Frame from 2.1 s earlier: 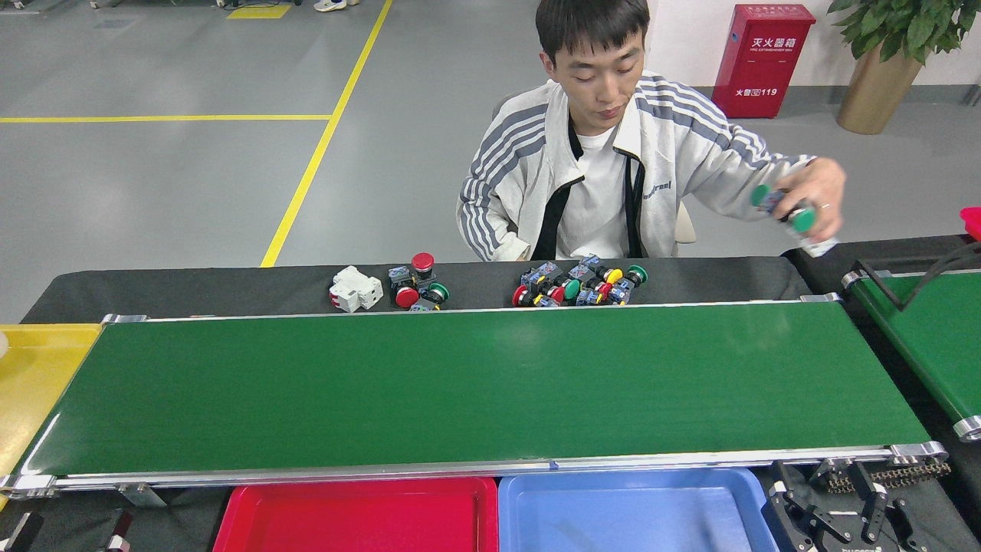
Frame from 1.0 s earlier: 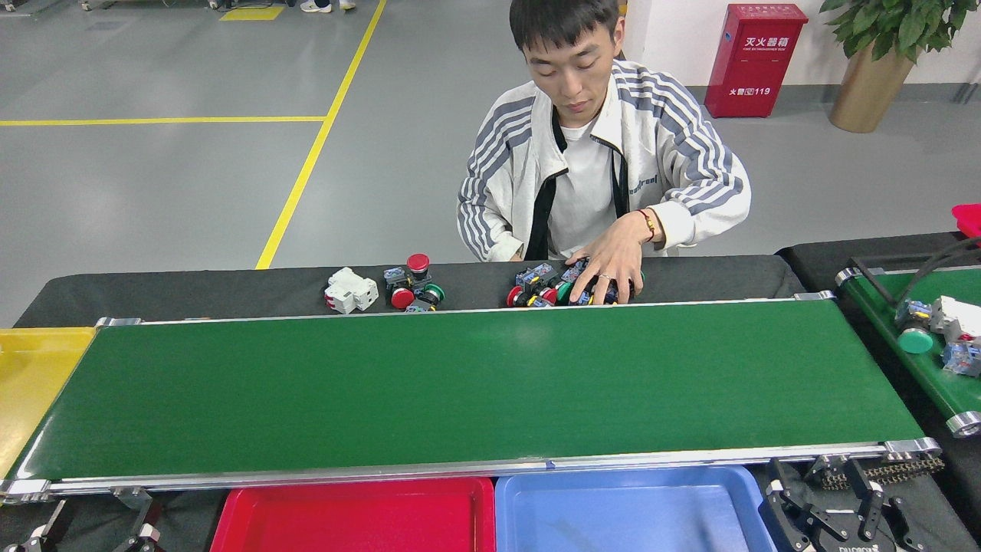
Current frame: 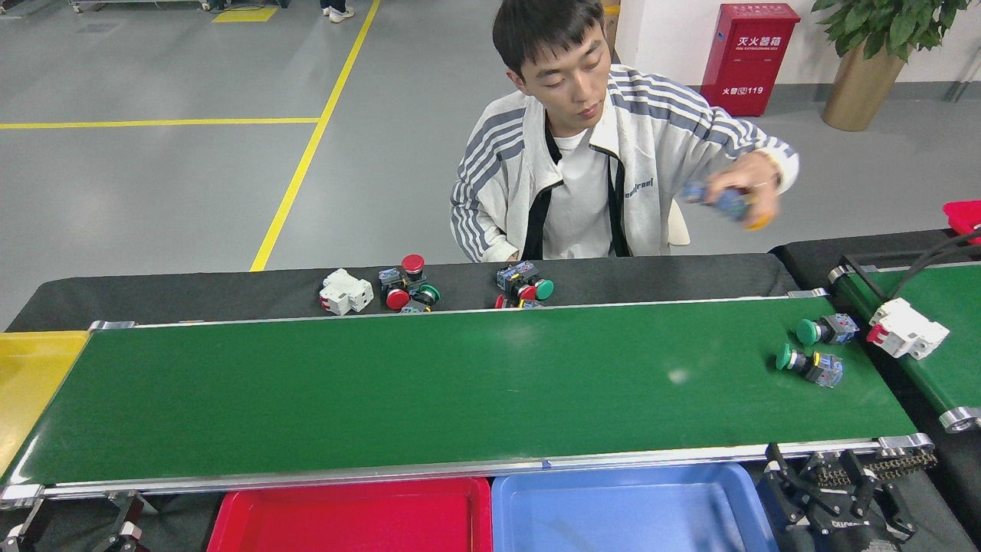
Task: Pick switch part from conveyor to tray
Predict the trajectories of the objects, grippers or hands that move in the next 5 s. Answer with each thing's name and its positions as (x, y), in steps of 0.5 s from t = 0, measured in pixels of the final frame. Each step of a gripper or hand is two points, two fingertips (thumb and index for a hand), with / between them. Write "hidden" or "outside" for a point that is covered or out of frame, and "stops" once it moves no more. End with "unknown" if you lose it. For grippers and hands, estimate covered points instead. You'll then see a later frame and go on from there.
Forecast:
green push-button switch: (809, 365) (779, 367) (755, 370) (729, 369) (666, 366) (481, 419) (311, 550) hidden hidden hidden hidden
green push-button switch: (828, 330) (798, 332) (776, 335) (751, 337) (731, 336) (703, 336) (676, 338) (646, 340) (617, 340) (587, 342) (556, 342)
white circuit breaker: (907, 330) (862, 349) (840, 355) (810, 357) (779, 357) (749, 358) (722, 361) (689, 362) (659, 362) (628, 364) (595, 365)
white circuit breaker: (345, 291) (347, 291) (352, 289) (354, 288) (354, 288) (354, 288) (356, 289) (361, 290) (626, 205) (924, 320) (961, 347)
red push-button switch: (717, 198) (972, 345) (947, 348) (881, 370) (811, 404) (780, 407) (750, 408) (716, 411) (682, 412) (659, 411) (600, 411)
yellow push-button switch: (742, 210) (963, 320) (921, 315) (862, 323) (780, 322) (754, 323) (729, 325) (698, 326) (669, 328) (640, 329) (609, 330)
yellow push-button switch: (733, 201) hidden (971, 332) (940, 352) (869, 365) (814, 386) (787, 389) (752, 391) (720, 392) (693, 391) (665, 372)
green push-button switch: (713, 193) hidden (958, 304) (896, 313) (798, 324) (790, 317) (765, 319) (735, 320) (707, 322) (678, 323) (648, 324)
red push-button switch: (517, 304) (518, 303) (528, 301) (621, 269) (859, 232) (959, 323) (915, 327) (868, 350) (841, 358) (813, 360) (782, 362)
green push-button switch: (526, 281) (527, 281) (532, 281) (606, 253) (791, 175) hidden (960, 331) (939, 346) (884, 371) (850, 377) (819, 378)
red push-button switch: (517, 285) (518, 285) (523, 285) (598, 254) (788, 170) hidden (971, 341) (957, 343) (905, 357) (870, 366) (839, 369)
red push-button switch: (412, 271) (414, 271) (419, 271) (497, 254) (701, 207) hidden (965, 300) (941, 308) (934, 324) (892, 347) (860, 355)
red push-button switch: (394, 290) (396, 289) (401, 288) (403, 287) (403, 287) (403, 287) (403, 287) (400, 289) (638, 174) hidden (969, 314)
green push-button switch: (420, 301) (422, 300) (427, 299) (432, 302) (440, 308) (440, 308) (440, 308) (439, 305) (731, 198) hidden hidden
right black robot gripper: (773, 445)/(848, 452) (764, 397)/(836, 406) (731, 386)/(799, 381) (708, 380)/(765, 377) (655, 378)/(699, 377) (498, 425)/(542, 396) (445, 495)/(495, 448) (640, 461)/(710, 460) (645, 434)/(717, 432) (626, 414)/(699, 416) (573, 432)/(640, 414)
human hand (as seen in image) on the left: outside outside outside (509, 239)/(498, 248) (774, 225)/(780, 242) (880, 275)/(892, 292) (619, 191)/(622, 211) (442, 272)/(420, 285) (638, 169)/(642, 189) (923, 286)/(927, 316) (778, 165)/(788, 161)
human hand (as seen in image) on the right: (707, 196)/(742, 219) (847, 302)/(867, 295) (544, 242)/(553, 260) (580, 245)/(596, 266) (826, 183)/(856, 214) (905, 224)/(917, 247) (670, 189)/(677, 211) (474, 277)/(486, 294) (713, 182)/(740, 209) (937, 219)/(947, 236) (788, 218)/(793, 231)

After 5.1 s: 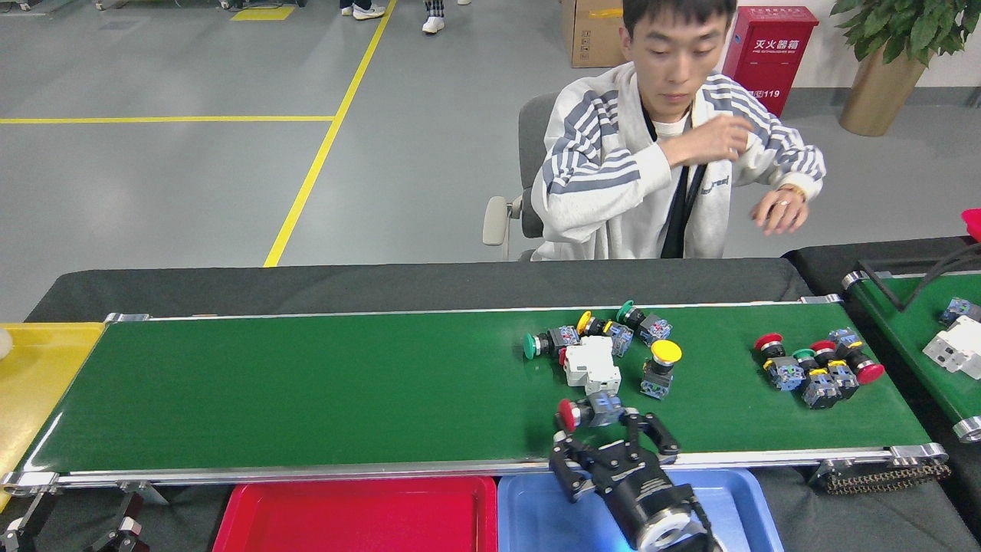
green push-button switch: (552, 342) (522, 342) (490, 344) (462, 345) (433, 346) (405, 347) (375, 347) (342, 348) (304, 351) (276, 351) (251, 349)
white circuit breaker: (590, 365) (561, 366) (527, 367) (497, 368) (468, 368) (439, 369) (408, 370) (374, 370) (336, 373) (308, 374) (281, 372)
white circuit breaker: (958, 347) (916, 354) (874, 369) (847, 375) (818, 376) (789, 377) (757, 377) (722, 377) (684, 376) (656, 377) (627, 376)
red push-button switch: (590, 411) (436, 527) (354, 533) stops
yellow push-button switch: (604, 330) (578, 331) (545, 333) (518, 334) (489, 334) (461, 334) (432, 335) (399, 336) (362, 339) (336, 339) (309, 339)
yellow push-button switch: (661, 368) (643, 358) (610, 359) (582, 359) (552, 360) (523, 361) (492, 362) (458, 362) (420, 365) (392, 365) (364, 365)
green push-button switch: (644, 324) (616, 324) (586, 325) (559, 325) (531, 326) (503, 327) (474, 327) (443, 327) (406, 328) (380, 330) (353, 330)
red push-button switch: (777, 362) (749, 362) (716, 362) (687, 363) (657, 362) (621, 357) (582, 353) (549, 354) (512, 354) (484, 356) (456, 356)
green push-button switch: (814, 379) (785, 379) (751, 380) (721, 381) (691, 381) (654, 376) (557, 411) (408, 498) hidden hidden hidden
red push-button switch: (834, 370) (804, 370) (771, 370) (743, 371) (713, 371) (677, 368) (577, 408) (420, 498) (396, 509) stops
red push-button switch: (855, 356) (827, 357) (794, 358) (766, 359) (738, 359) (708, 360) (676, 361) (642, 362) (606, 361) (578, 362) (549, 362)
red push-button switch: (969, 314) (942, 322) (916, 339) (881, 356) (854, 366) (825, 367) (795, 368) (762, 368) (722, 365) (696, 366) (667, 365)
green push-button switch: hidden (975, 325) (946, 331) (911, 340) (881, 352) (857, 357) (827, 359) (794, 360) (756, 357) (729, 359) (700, 359)
left black robot gripper: (43, 494)/(132, 494) (43, 494)/(132, 494) (43, 494)/(132, 494) (42, 493)/(131, 493) (41, 492)/(130, 492) (40, 490)/(129, 490) (71, 466)/(156, 470) (143, 417)/(219, 427) (261, 392)/(328, 402) (252, 389)/(318, 393) (244, 377)/(310, 375)
right black robot gripper: (564, 435)/(630, 414) (406, 526)/(466, 464) (617, 439)/(689, 437) (669, 405)/(743, 414) (658, 393)/(728, 398) (633, 389)/(694, 386) (555, 432)/(599, 401) (437, 526)/(466, 443) (588, 443)/(660, 437) (621, 406)/(693, 406) (606, 400)/(675, 394)
human hand (as seen in image) on the left: (742, 138)/(754, 127) (636, 112)/(660, 116) (484, 258)/(487, 267) (456, 258)/(458, 269) (450, 258)/(447, 270) (471, 256)/(469, 268) (487, 255)/(486, 266) stops
human hand (as seen in image) on the right: (754, 216)/(759, 228) (728, 253)/(753, 275) (718, 255)/(754, 274) (691, 248)/(723, 262) (603, 220)/(624, 236) (605, 209)/(628, 219) (607, 197)/(631, 204) (606, 190)/(629, 198) stops

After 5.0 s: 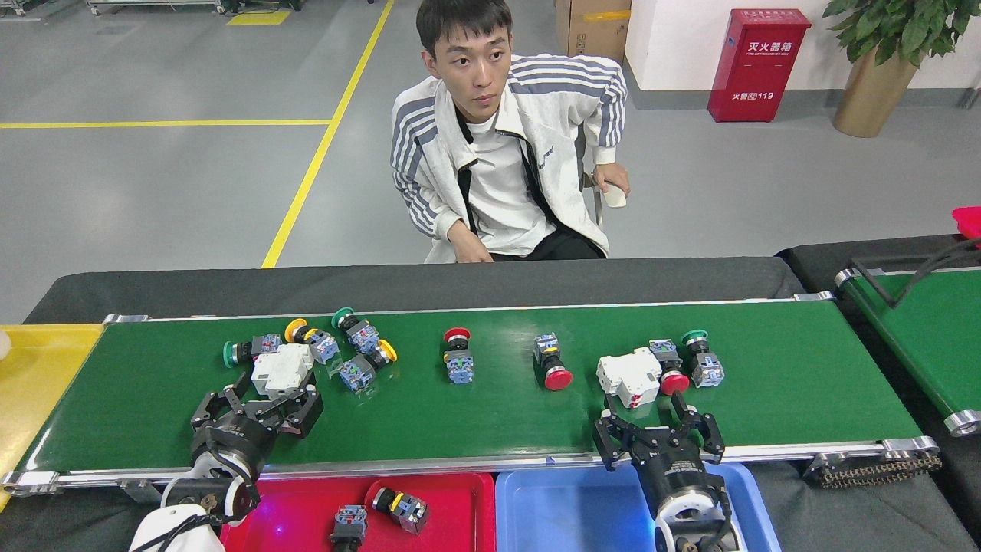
green push-button switch: (253, 350) (230, 347) (204, 348) (168, 352) (127, 360) (97, 361) (70, 364) (38, 379) (11, 397) (3, 402) hidden
white circuit breaker: (282, 373) (272, 369) (286, 372) (359, 426) (541, 498) (578, 522) (573, 520) (571, 519) stops
white circuit breaker: (628, 377) (614, 368) (598, 351) (689, 441) (699, 509) (695, 522) (697, 521) (695, 520) (689, 516) stops
yellow push-button switch: (311, 339) (290, 338) (262, 337) (229, 342) (189, 348) (157, 351) (134, 350) (99, 354) (55, 366) (38, 376) (27, 383)
yellow push-button switch: (366, 365) (342, 365) (317, 365) (280, 367) (239, 374) (206, 377) (179, 376) (144, 378) (106, 382) (69, 385) (40, 387)
green push-button switch: (356, 330) (333, 328) (307, 328) (273, 332) (234, 338) (203, 339) (179, 339) (146, 340) (109, 344) (77, 348) (61, 357)
red push-button switch: (458, 356) (434, 356) (407, 356) (371, 359) (334, 363) (301, 364) (274, 364) (241, 366) (203, 370) (172, 373) (186, 387)
red push-button switch: (552, 362) (526, 362) (499, 363) (465, 366) (427, 369) (394, 370) (367, 370) (333, 373) (295, 376) (259, 379) (228, 389)
red push-button switch: (668, 366) (649, 354) (637, 351) (606, 352) (568, 353) (536, 355) (510, 356) (476, 358) (440, 360) (404, 362) (375, 362)
green push-button switch: (702, 359) (682, 360) (667, 358) (634, 360) (596, 360) (564, 361) (537, 363) (503, 365) (466, 366) (430, 368) (401, 370)
left black robot gripper: (245, 377)/(311, 376) (235, 377)/(297, 369) (247, 378)/(312, 376) (315, 422)/(381, 438) (509, 472)/(561, 521) (464, 448)/(528, 493) (251, 442)/(326, 456) (125, 455)/(204, 456) (158, 395)/(228, 391) (141, 379)/(205, 369) (158, 398)/(204, 387)
right black robot gripper: (607, 402)/(677, 396) (594, 383)/(652, 380) (588, 360)/(628, 353) (692, 456)/(724, 437) (707, 498)/(754, 466) (702, 463)/(780, 473) (693, 459)/(764, 457) (673, 462)/(742, 455) (662, 460)/(729, 452) (658, 454)/(725, 446) (658, 452)/(727, 445)
human hand (as seen in image) on the left: (490, 256)/(487, 267) (496, 256)/(494, 267) (497, 256)/(495, 267) (494, 256)/(491, 267) (486, 256)/(483, 267) (486, 256)/(483, 267) (489, 256)/(486, 267) (469, 253)/(464, 265) (415, 245)/(404, 260) (389, 238)/(377, 253) (406, 237)/(395, 255)
human hand (as seen in image) on the right: (601, 190)/(625, 196) (608, 191)/(633, 198) (610, 192)/(635, 198) (606, 189)/(631, 195) (596, 187)/(620, 193) (595, 188)/(620, 194) (602, 206)/(620, 210) (593, 238)/(597, 241) (549, 245)/(548, 252) (522, 241)/(517, 247) (541, 224)/(538, 232)

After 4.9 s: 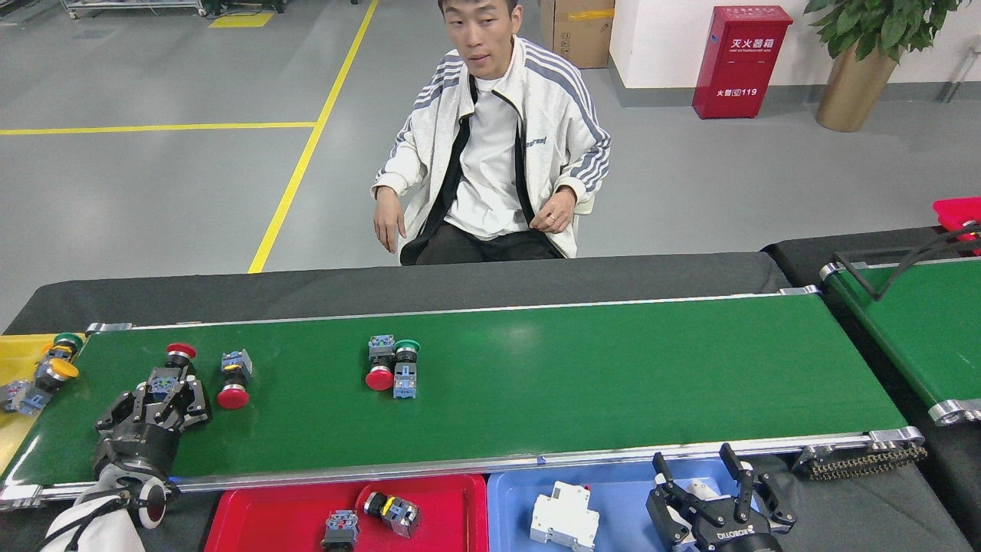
yellow push-button switch: (26, 386) (34, 370) stops
yellow push-button switch: (46, 383) (14, 403) stops
red push-button switch: (169, 373) (265, 454) (294, 514) (307, 538) (306, 538) (304, 538) (306, 538) (308, 538) (300, 525) stops
red push-button switch: (235, 380) (198, 429) (164, 430) (129, 432) (94, 433) (55, 435) (102, 431) (243, 525) hidden hidden hidden
red push-button switch: (380, 362) (351, 365) (320, 366) (288, 367) (256, 369) (219, 372) (191, 373) (163, 374) (129, 375) (97, 377) (62, 380)
green push-button switch: (406, 370) (376, 371) (344, 373) (312, 375) (279, 376) (242, 378) (212, 380) (184, 382) (150, 383) (117, 385) (84, 388)
left black robot gripper: (143, 385)/(187, 371) (225, 461)/(281, 460) (178, 482)/(248, 497) (73, 488)/(158, 499) (15, 462)/(100, 459) (9, 444)/(96, 424) (66, 439)/(115, 447) (191, 532)/(236, 535) (129, 550)/(204, 524) (75, 497)/(158, 495) (15, 441)/(98, 429)
right black robot gripper: (658, 452)/(727, 445) (659, 452)/(728, 445) (658, 455)/(730, 446) (658, 455)/(731, 446) (657, 456)/(731, 446) (656, 457)/(730, 446) (657, 456)/(731, 446) (679, 453)/(755, 446) (694, 452)/(772, 446) stops
human hand (as seen in image) on the left: (403, 235)/(392, 253) (420, 246)/(411, 262) (473, 255)/(467, 269) (510, 259)/(505, 271) stops
human hand (as seen in image) on the right: (535, 221)/(530, 227) (570, 240)/(571, 255) (599, 222)/(607, 237) (617, 210)/(631, 224) (616, 207)/(631, 220) (611, 206)/(625, 219) (613, 205)/(626, 221) (616, 205)/(629, 221) (627, 203)/(637, 209) (623, 200)/(631, 210) (620, 197)/(627, 210)

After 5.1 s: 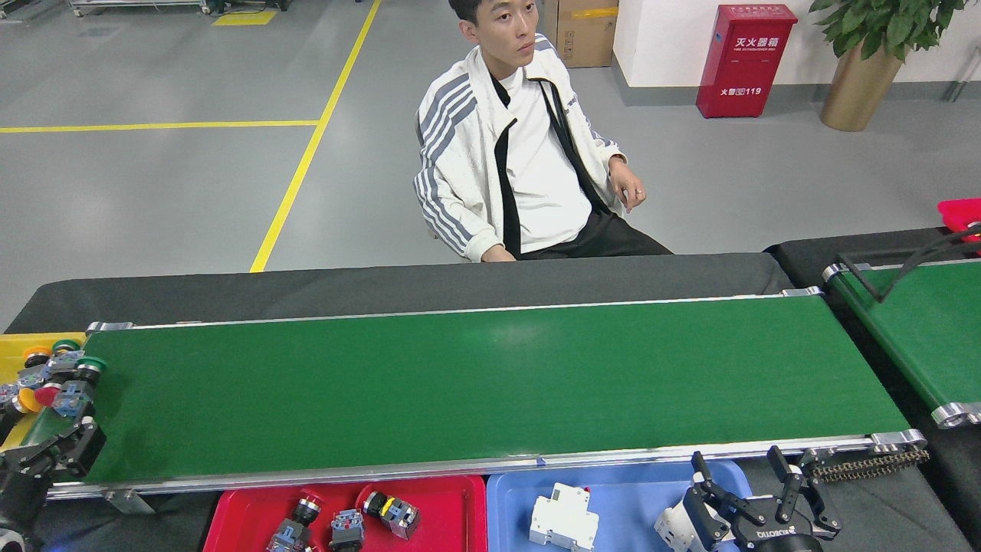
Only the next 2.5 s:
red push-button switch: (346, 534) (331, 538) (336, 537) (346, 535) (357, 534) (366, 532)
yellow push-button switch: (32, 370) (3, 388) (8, 385) (21, 375) (32, 368) (51, 357)
green push-button switch: (60, 362) (28, 380) (34, 376) (49, 367) (59, 361) (77, 351)
red push-button switch: (57, 380) (5, 411) (5, 417) (13, 424) (23, 417) (41, 405)
green push-button switch: (80, 388) (26, 404) (112, 372) (235, 480) hidden hidden
left black robot gripper: (6, 432)/(89, 419) (3, 419)/(67, 404) (88, 391)/(140, 385) (176, 509)/(235, 501) (129, 526)/(191, 502) (54, 494)/(141, 497)
human hand (as seen in image) on the left: (513, 258)/(509, 270) (492, 259)/(488, 271) (497, 259)/(492, 271) (509, 258)/(504, 270) (517, 258)/(513, 270) (530, 258)/(526, 270)
human hand (as seen in image) on the right: (619, 196)/(627, 210) (596, 199)/(603, 207) (601, 201)/(605, 212) (611, 199)/(617, 212) (619, 200)/(625, 213) (635, 204)/(639, 216)

